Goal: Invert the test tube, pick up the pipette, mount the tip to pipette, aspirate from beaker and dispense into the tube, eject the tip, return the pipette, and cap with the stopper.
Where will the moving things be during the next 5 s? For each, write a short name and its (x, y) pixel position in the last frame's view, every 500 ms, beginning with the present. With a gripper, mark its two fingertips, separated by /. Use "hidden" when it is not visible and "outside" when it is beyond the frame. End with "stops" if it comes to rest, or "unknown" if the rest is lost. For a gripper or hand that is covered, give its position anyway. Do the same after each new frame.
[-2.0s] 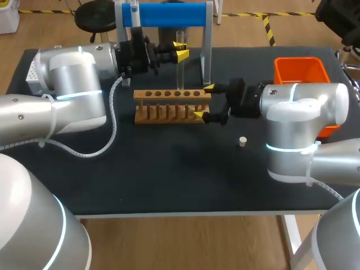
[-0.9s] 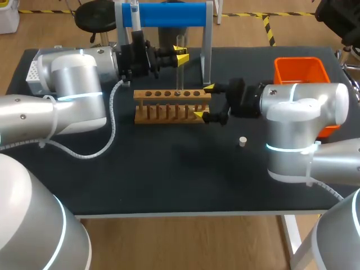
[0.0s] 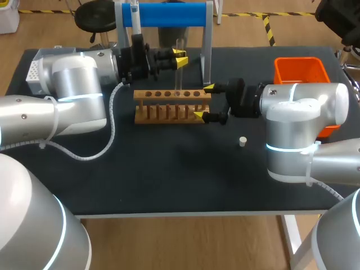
clear glass test tube: (179, 67) (179, 69) (179, 69) (179, 70) (179, 71) (179, 72) (179, 72) (178, 74) (177, 76) (177, 78) (177, 80)
robot's left gripper: (186, 54)/(188, 58) (186, 56)/(187, 59) (186, 55)/(187, 59) (186, 56)/(188, 60) (186, 58)/(187, 62) (187, 59)/(189, 62) (186, 61)/(188, 65) (185, 63)/(186, 66) (183, 64)/(185, 68) (182, 66)/(184, 70) (183, 68)/(185, 72)

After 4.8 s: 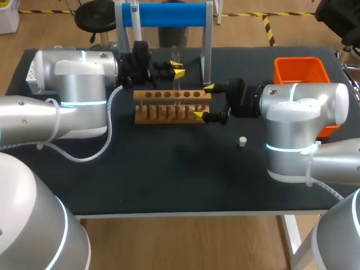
clear glass test tube: (177, 79) (177, 82) (177, 83) (177, 84) (177, 86) (177, 87) stops
robot's left gripper: (183, 67)/(184, 71) (183, 69)/(185, 73) (183, 70)/(185, 74) (184, 71)/(185, 75) (184, 72)/(185, 76) (183, 74)/(185, 78) (183, 75)/(184, 79) (181, 72)/(185, 83) (164, 69)/(173, 84) (149, 74)/(161, 89) (114, 75)/(130, 88)

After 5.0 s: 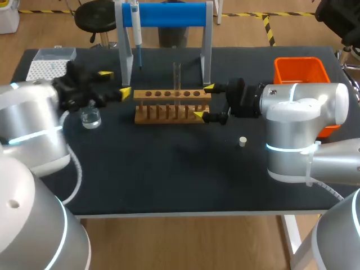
robot's left gripper: (114, 75)/(130, 88) (50, 96)/(73, 104) (29, 96)/(56, 100) (28, 90)/(57, 91) (27, 86)/(56, 85) (26, 83)/(55, 82) (30, 81)/(58, 80) (30, 77)/(58, 76) (30, 70)/(56, 70) (33, 69)/(58, 70) (33, 69)/(58, 69)

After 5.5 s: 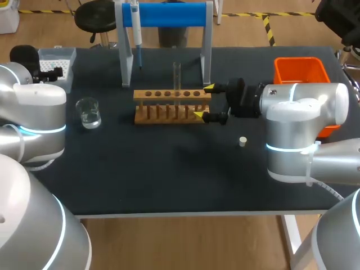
robot's left gripper: (33, 69)/(58, 69) (32, 68)/(58, 68) (35, 65)/(60, 66) (36, 63)/(60, 64) (37, 63)/(59, 64) (40, 63)/(58, 64) (42, 62)/(59, 63) (44, 63)/(59, 64) (46, 63)/(58, 63) stops

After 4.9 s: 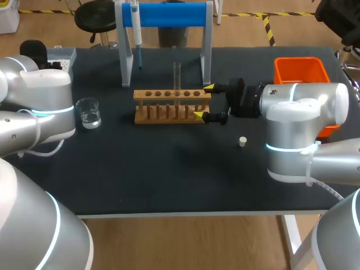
robot's left gripper: (47, 63)/(57, 64) (48, 63)/(57, 64) (48, 63)/(57, 64) (49, 63)/(58, 64) (51, 64)/(55, 64) (52, 64)/(54, 64) (51, 62)/(53, 62) (51, 59)/(52, 59) (49, 55)/(51, 55) (48, 51)/(50, 51) (51, 46)/(53, 47)

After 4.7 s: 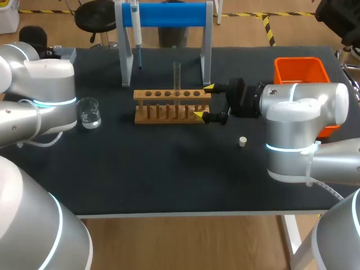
translucent blue pipette tip: hidden hidden hidden hidden (82, 65) (102, 63) (121, 62) (139, 61) (140, 59) stops
robot's left gripper: (48, 49)/(50, 49) (53, 46)/(55, 47) (55, 45)/(56, 46) (59, 47)/(61, 48) (84, 55)/(85, 57) (103, 53)/(103, 54) (128, 51)/(128, 53) (142, 51)/(142, 53) (150, 47)/(150, 48) (147, 44)/(147, 46) (146, 45)/(146, 47)

